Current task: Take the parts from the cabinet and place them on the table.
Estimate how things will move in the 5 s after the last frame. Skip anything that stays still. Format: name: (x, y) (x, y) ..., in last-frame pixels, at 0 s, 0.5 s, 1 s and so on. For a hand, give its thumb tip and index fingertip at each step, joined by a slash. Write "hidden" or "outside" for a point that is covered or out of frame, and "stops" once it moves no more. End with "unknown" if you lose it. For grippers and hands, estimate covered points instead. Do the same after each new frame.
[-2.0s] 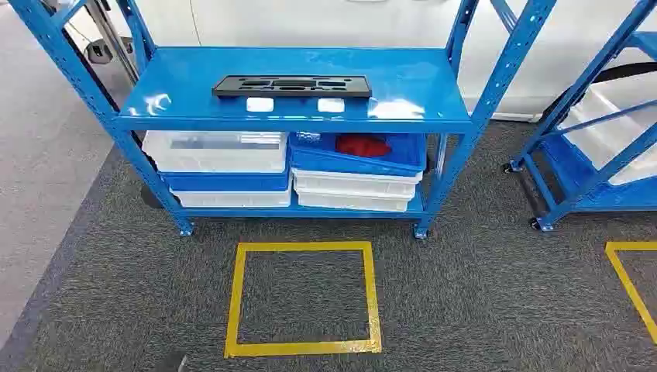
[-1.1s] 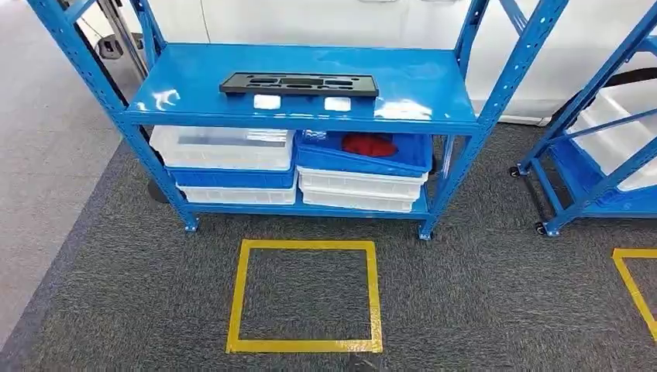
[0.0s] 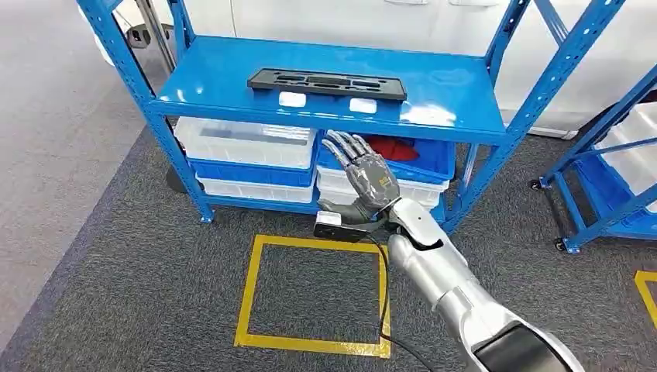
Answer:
black license plate holder: (327, 84) (335, 95) (348, 105) (347, 114) (362, 124) (369, 137) (370, 150) (369, 154) (368, 159) (368, 164) (374, 166)
right robot hand: (319, 202)/(322, 141) (317, 204)/(318, 139) (316, 208)/(314, 141) (319, 208)/(317, 143) (319, 211)/(317, 146) (319, 212)/(317, 147) (321, 213)/(318, 148) (322, 213)/(319, 149) (324, 213)/(321, 149) (326, 214)/(323, 150) (337, 209)/(331, 149)

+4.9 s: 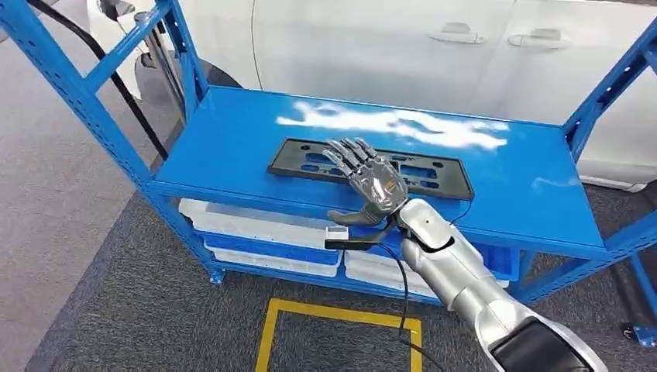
black license plate holder: (372, 169) (382, 156) (396, 150) (392, 151) (397, 152) (392, 152) (394, 153) (392, 152) (399, 168) (403, 186) (408, 178)
right robot hand: (327, 215)/(323, 152) (377, 186)/(360, 136) (403, 164)/(395, 148) (406, 164)/(399, 151) (398, 163)/(391, 148) (376, 168)/(364, 121) (354, 202)/(347, 147) (353, 217)/(347, 163) (352, 219)/(347, 165) (362, 222)/(348, 171) (373, 198)/(361, 175)

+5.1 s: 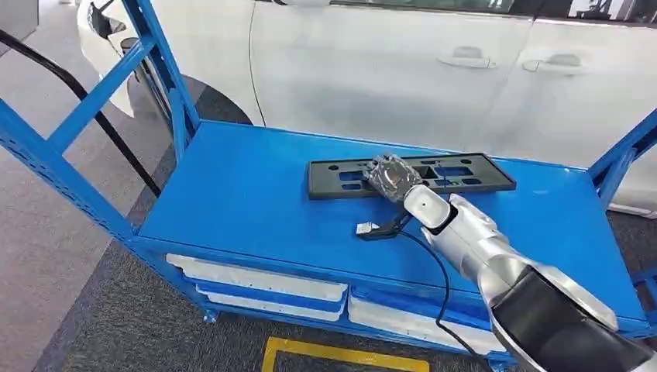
black license plate holder: (409, 176) (411, 171) (374, 120) (398, 68) (392, 185) (395, 215) (392, 156) (393, 134) (389, 140) (384, 144) (382, 140)
right robot hand: (376, 191)/(364, 176) (375, 186)/(363, 173) (368, 127)/(358, 116) (396, 96)/(390, 88) (380, 214)/(374, 207) (386, 248)/(380, 243) (395, 194)/(388, 191) (395, 177)/(388, 175) (392, 178)/(385, 176) (389, 178)/(382, 175) (391, 173)/(383, 170)

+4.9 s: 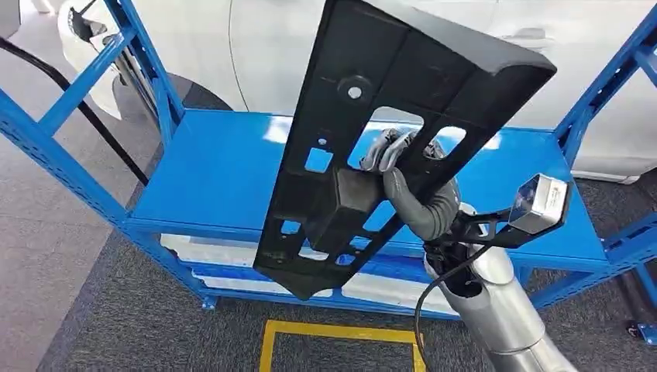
black license plate holder: (382, 140) (383, 143) (385, 152) (387, 163) (388, 171) (389, 179) (393, 169) (431, 228) (444, 266) (427, 258) (420, 262)
right robot hand: (391, 173)/(383, 170) (390, 176)/(382, 173) (391, 184)/(383, 182) (394, 194)/(386, 192) (397, 198)/(389, 196) (400, 202)/(392, 200) (401, 194)/(392, 192) (430, 252)/(422, 250) (443, 291)/(435, 290) (428, 282)/(420, 280) (421, 286)/(413, 283)

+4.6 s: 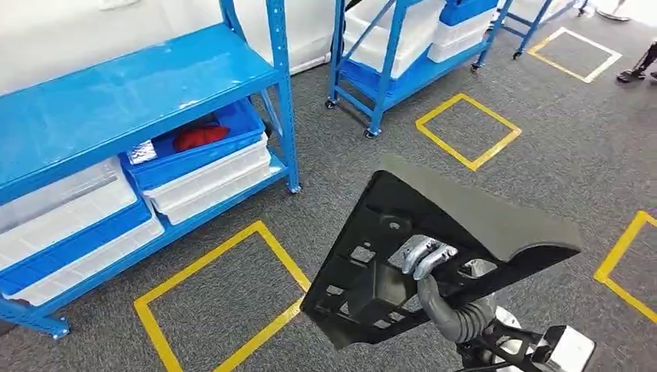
black license plate holder: (423, 254) (419, 264) (415, 274) (415, 278) (418, 276) (419, 276) (415, 267) (419, 273) (425, 282) (426, 280) (425, 276)
right robot hand: (424, 278)/(416, 275) (420, 288)/(412, 285) (416, 297)/(409, 294) (416, 302)/(409, 298) (421, 299)/(415, 296) (422, 298)/(416, 294) (418, 290)/(411, 286) (423, 295)/(415, 291) (429, 306)/(422, 302) stops

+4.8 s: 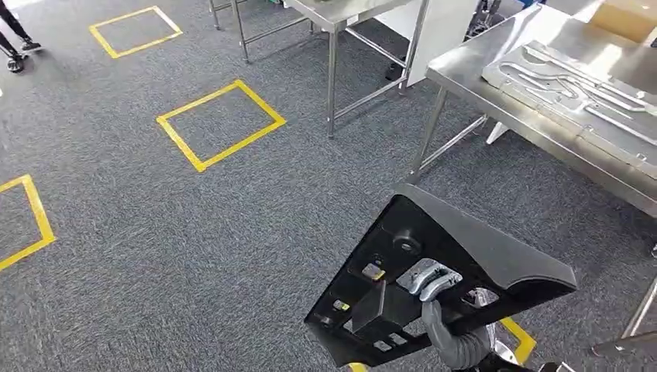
black license plate holder: (425, 275) (424, 277) (424, 278) (424, 277) (426, 271) (428, 265) (430, 258) (429, 269) (427, 271) (422, 267) (422, 265)
right robot hand: (429, 302)/(422, 298) (428, 302)/(420, 298) (426, 302)/(419, 298) (426, 301)/(418, 297) (427, 297)/(420, 292) (428, 292)/(421, 288) (429, 286)/(421, 281) (429, 296)/(422, 291) (427, 296)/(419, 291) (423, 292)/(416, 287) (423, 289)/(415, 284)

